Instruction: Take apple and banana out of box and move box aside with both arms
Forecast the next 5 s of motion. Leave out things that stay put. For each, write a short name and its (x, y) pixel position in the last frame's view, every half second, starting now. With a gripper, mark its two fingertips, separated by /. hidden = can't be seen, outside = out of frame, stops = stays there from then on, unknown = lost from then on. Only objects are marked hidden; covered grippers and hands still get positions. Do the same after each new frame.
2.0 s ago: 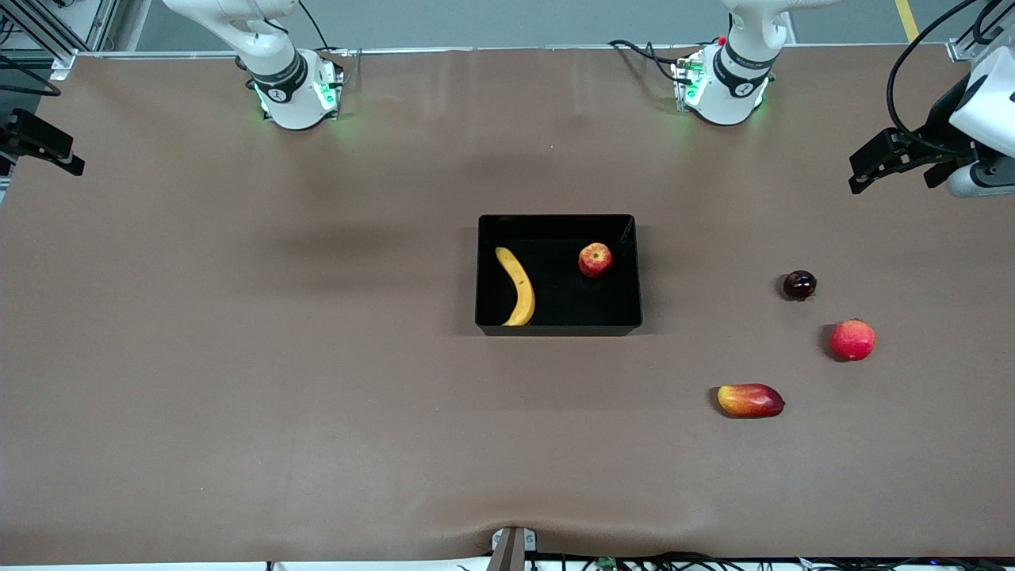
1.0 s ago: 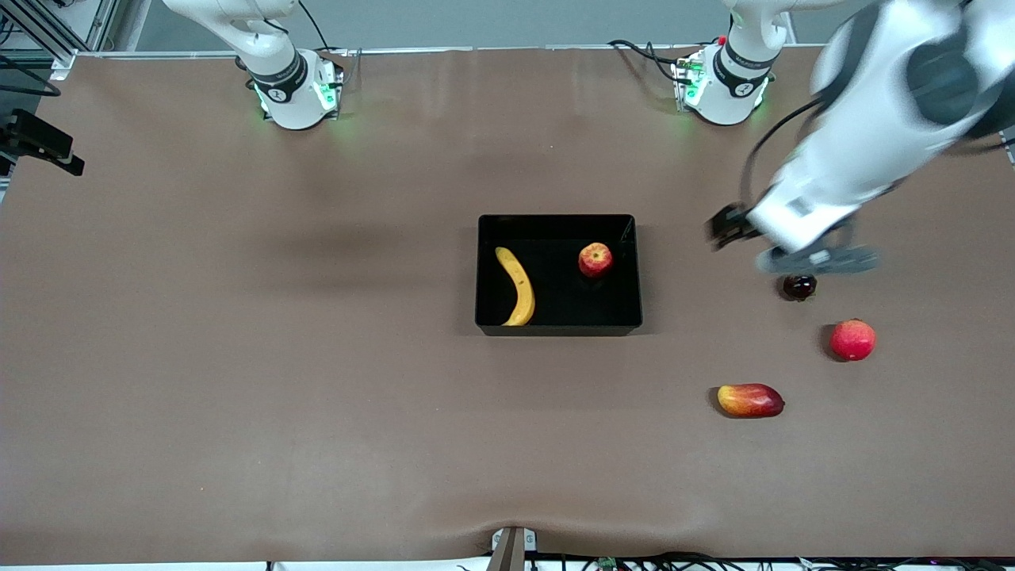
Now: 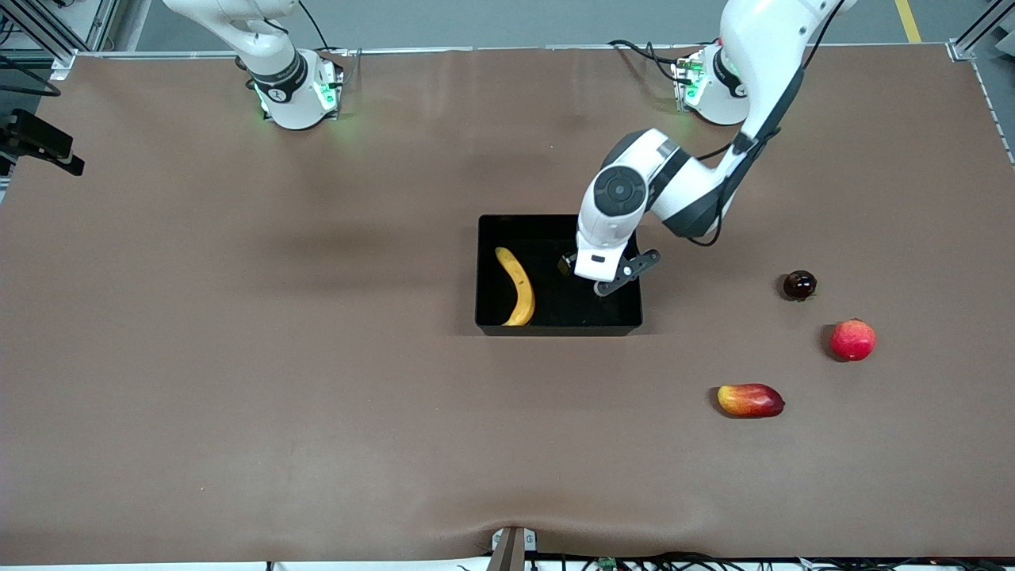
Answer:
red-yellow apple: hidden hidden hidden (666, 285) (757, 316) stops
robot's left gripper: (572, 269)/(607, 246) (579, 272)/(610, 249) (585, 281)/(610, 262) (664, 299)/(695, 277) (744, 329)/(772, 311) (746, 335)/(780, 313) (693, 319)/(735, 294) (566, 272)/(610, 257) (524, 275)/(565, 268) (516, 276)/(544, 272) (516, 278)/(540, 275)

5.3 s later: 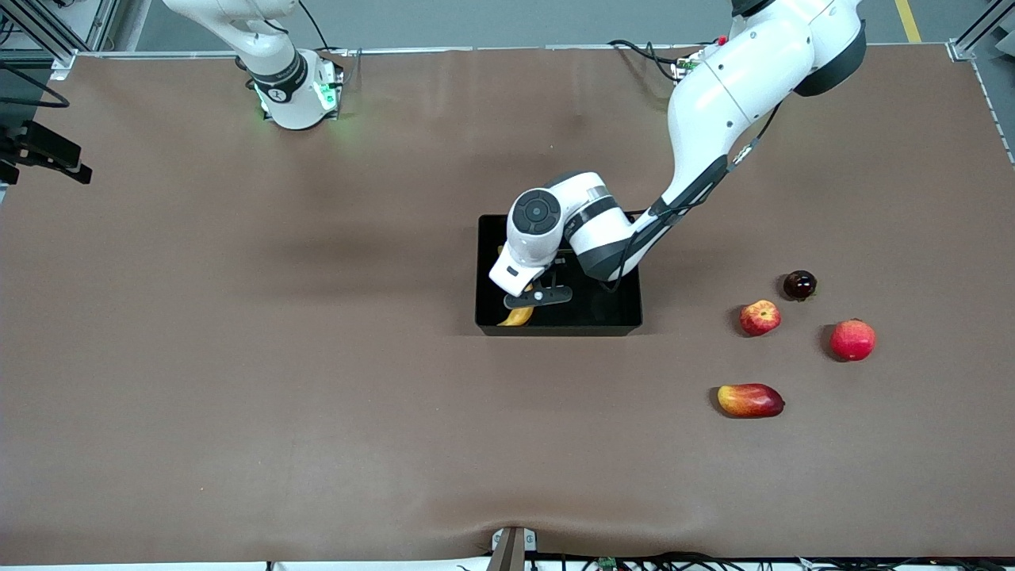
yellow banana: (517, 287) (515, 286) (514, 286) (512, 282) (531, 284) (612, 306) (742, 352) (813, 377) (814, 386) stops
black box: (558, 274) (558, 274) (558, 274) (557, 276) (557, 276) (557, 276) (557, 276) (557, 276) (557, 276) (556, 275) (537, 272)
robot's left gripper: (512, 282)/(543, 277) (508, 281)/(540, 277) (507, 274)/(529, 272) (512, 276)/(527, 274) (523, 271)/(540, 268) (604, 297)/(622, 291) (752, 343)/(770, 337) (803, 366)/(818, 358) (799, 377)/(814, 369) (803, 389)/(840, 370) (821, 380)/(870, 359)
robot's right gripper: (18, 177)/(86, 177) (34, 191)/(99, 191) (44, 203)/(107, 203) (56, 205)/(119, 203) (66, 206)/(129, 204) (142, 213)/(197, 207) (296, 231)/(350, 233) (412, 248)/(462, 247) (440, 274)/(485, 273) (467, 278)/(494, 277) (469, 279)/(472, 279)

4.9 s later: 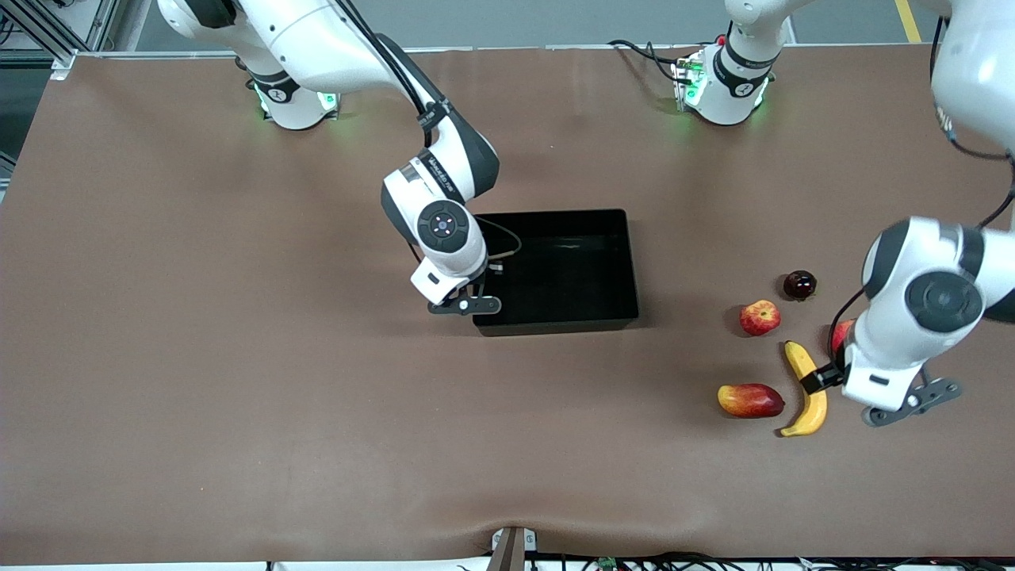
black box: (553, 271) (464, 274) (375, 277) (318, 278) (270, 279) (230, 280) stops
robot's left gripper: (815, 388)/(862, 367) (844, 335)/(901, 314) (839, 303)/(897, 282) (837, 295)/(895, 275) (838, 294)/(896, 274) (834, 294)/(894, 274) (833, 293)/(892, 274) (832, 293)/(891, 273) (832, 293)/(891, 273) (832, 292)/(892, 274) (841, 279)/(907, 268)
robot's right gripper: (473, 279)/(476, 279) (427, 278)/(430, 278) (300, 271)/(303, 271) (175, 278)/(177, 279) (157, 282)/(159, 282) (151, 276)/(153, 277) (139, 292)/(158, 293) (88, 338)/(142, 326) (86, 276)/(146, 272) (48, 176)/(113, 177) (55, 152)/(120, 151)

